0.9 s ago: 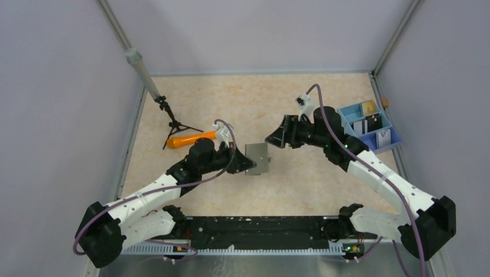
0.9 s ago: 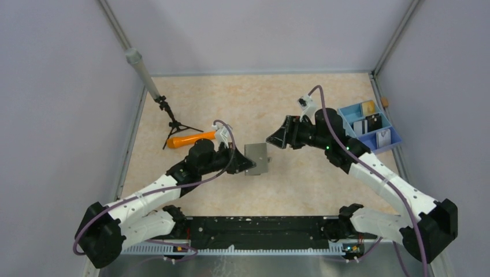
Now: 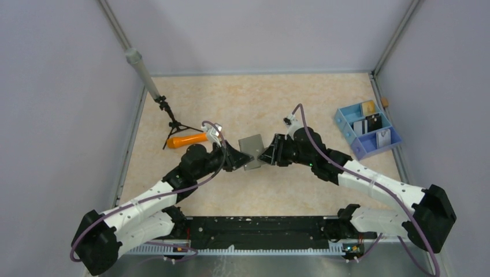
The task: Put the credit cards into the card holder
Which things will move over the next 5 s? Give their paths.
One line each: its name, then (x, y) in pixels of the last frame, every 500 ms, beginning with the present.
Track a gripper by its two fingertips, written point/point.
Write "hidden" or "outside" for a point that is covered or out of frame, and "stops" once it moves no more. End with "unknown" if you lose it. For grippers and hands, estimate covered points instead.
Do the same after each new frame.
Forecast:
grey card holder: (253, 152) (247, 152) (245, 153) (243, 154) (243, 156) (244, 156) (244, 157) stops
robot's right gripper: (258, 157)/(263, 157) (256, 160)/(257, 160) (255, 160)/(257, 160) (262, 154)/(270, 155) (260, 155)/(264, 155) (259, 157)/(261, 157) (260, 157)/(260, 157) (256, 156)/(256, 156) (251, 158)/(251, 158) stops

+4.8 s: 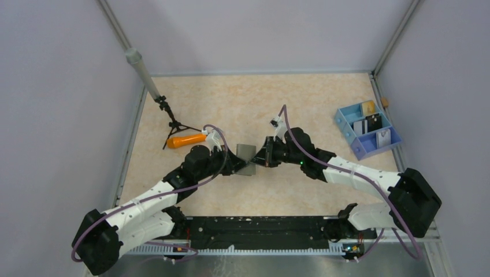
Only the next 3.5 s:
grey card holder: (246, 160) (246, 161) (246, 162) (245, 165) (246, 167) (248, 172) stops
robot's left gripper: (247, 163)/(248, 162) (247, 165)/(248, 164) (247, 165)/(248, 165) (246, 168)/(247, 168) (246, 171)/(247, 171) (248, 174)/(250, 174) (223, 161)/(239, 157) (180, 142)/(200, 134)
robot's right gripper: (250, 160)/(250, 160) (251, 161)/(251, 161) (250, 162)/(250, 162) (247, 163)/(247, 163) (249, 164)/(249, 164) (268, 151)/(276, 152) (295, 143)/(308, 145) (317, 135)/(334, 138)

